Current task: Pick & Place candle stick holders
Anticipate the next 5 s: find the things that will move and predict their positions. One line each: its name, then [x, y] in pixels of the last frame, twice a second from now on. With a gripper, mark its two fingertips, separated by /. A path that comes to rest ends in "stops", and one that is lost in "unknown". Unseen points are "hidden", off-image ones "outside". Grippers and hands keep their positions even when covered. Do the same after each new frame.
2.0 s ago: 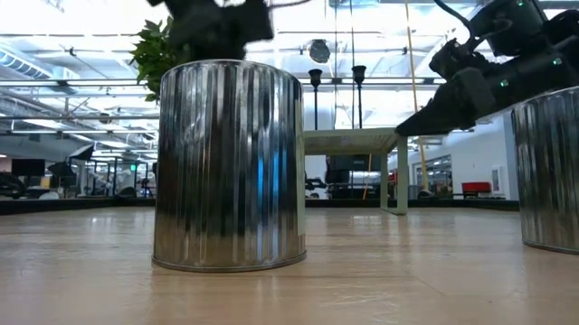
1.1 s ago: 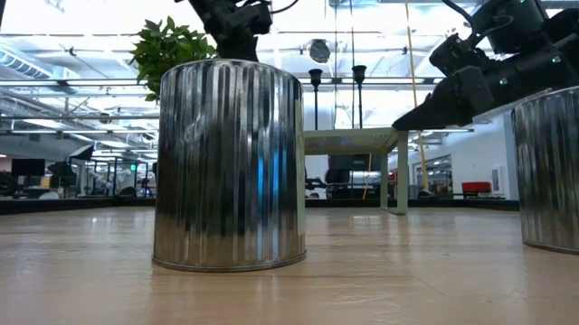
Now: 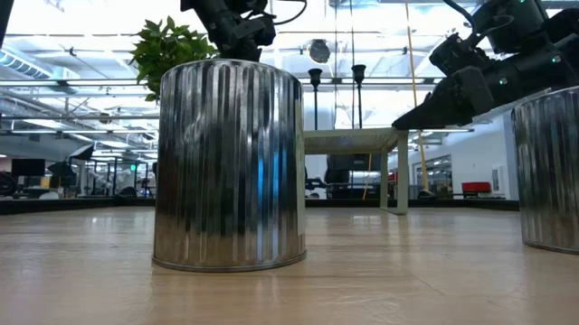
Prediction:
robot's left gripper: [266, 95]/[266, 95] [265, 96]/[266, 95] [271, 93]/[272, 92] [267, 71]/[268, 70] [242, 37]/[242, 36] [221, 83]/[220, 82] [207, 126]/[204, 126] [214, 119]/[211, 119] [225, 69]/[221, 67] [196, 2]/outside [225, 17]/[181, 1]
robot's right gripper: [398, 114]/[397, 116] [398, 114]/[397, 116] [398, 114]/[397, 116] [396, 110]/[395, 112] [391, 104]/[391, 108] [379, 75]/[374, 83] [368, 54]/[360, 65] [458, 16]/[432, 42] [550, 91]/[516, 110] [501, 85]/[472, 100] [384, 89]/[371, 85]

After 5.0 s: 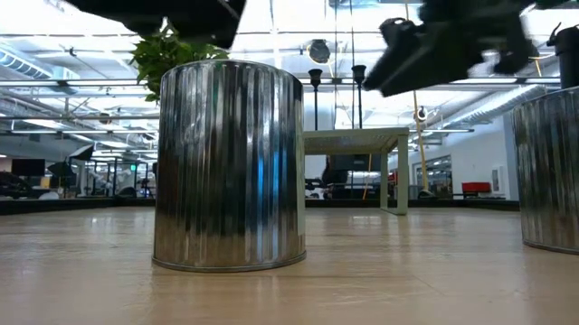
ribbed silver candle holder: [230, 165] [230, 165] [229, 165] [227, 163] [188, 169] [241, 88] [283, 59] [310, 66] [313, 95] [310, 106] [314, 109]
robot's left gripper: [225, 17]/[181, 1] [226, 56]/[190, 38] [194, 42]/[152, 19] [179, 87]/[135, 72] [152, 118]/[136, 116] [214, 41]/[213, 41] [272, 36]/[272, 36] [315, 60]/[315, 60] [314, 79]/[314, 79] [311, 91]/[311, 91] [321, 85]/[321, 84]
robot's right gripper: [384, 89]/[371, 85] [368, 99]/[357, 97] [363, 94]/[352, 90] [364, 84]/[351, 83] [362, 80]/[350, 82] [365, 81]/[356, 88] [395, 71]/[382, 81] [395, 55]/[383, 67] [394, 59]/[382, 71] [396, 65]/[384, 76] [396, 65]/[384, 76]

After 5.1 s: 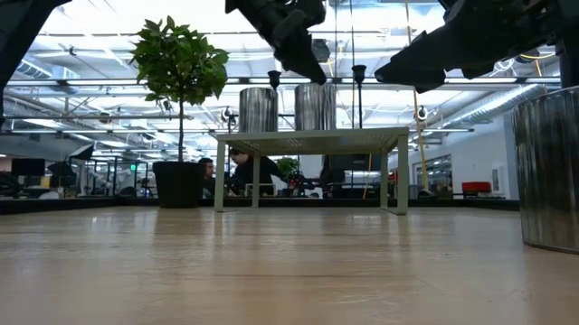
ribbed silver candle holder: [572, 170] [572, 170] [572, 170] [572, 170] [572, 170] [572, 170] [489, 122] [386, 63] [368, 59] [371, 89] [376, 104]
robot's left gripper: [325, 82]/[325, 81] [311, 67]/[312, 66] outside outside outside outside outside outside outside outside outside
robot's right gripper: [396, 65]/[384, 76] [420, 34]/[400, 52] outside outside/[574, 42] outside outside outside outside [377, 25]/[377, 25] [379, 70]/[379, 70] [383, 84]/[383, 85]

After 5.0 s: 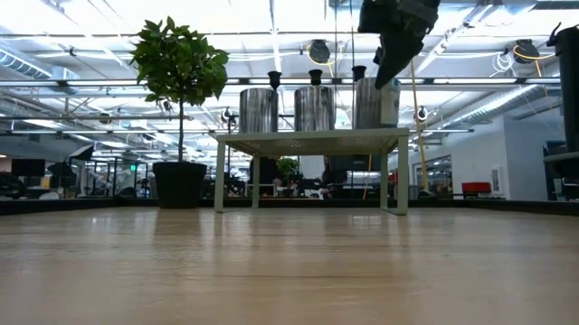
robot's left gripper: outside outside outside outside [159, 36]/[157, 34] [154, 72]/[152, 72] [145, 86]/[143, 86] [143, 92]/[141, 91] [138, 85]/[135, 85] [119, 45]/[115, 44] [132, 70]/[129, 68]
robot's right gripper: [383, 84]/[383, 85] [371, 82]/[369, 84] [364, 61]/[362, 64] [392, 13]/[389, 16] [418, 56]/[416, 59] [442, 55]/[438, 58] [450, 71]/[446, 74] [450, 84]/[446, 87] stops

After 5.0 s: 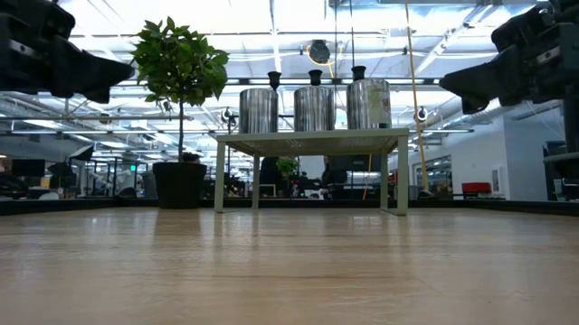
robot's left gripper: [132, 70]/[129, 68] [135, 74]/[132, 72] [140, 78]/[132, 74] stops

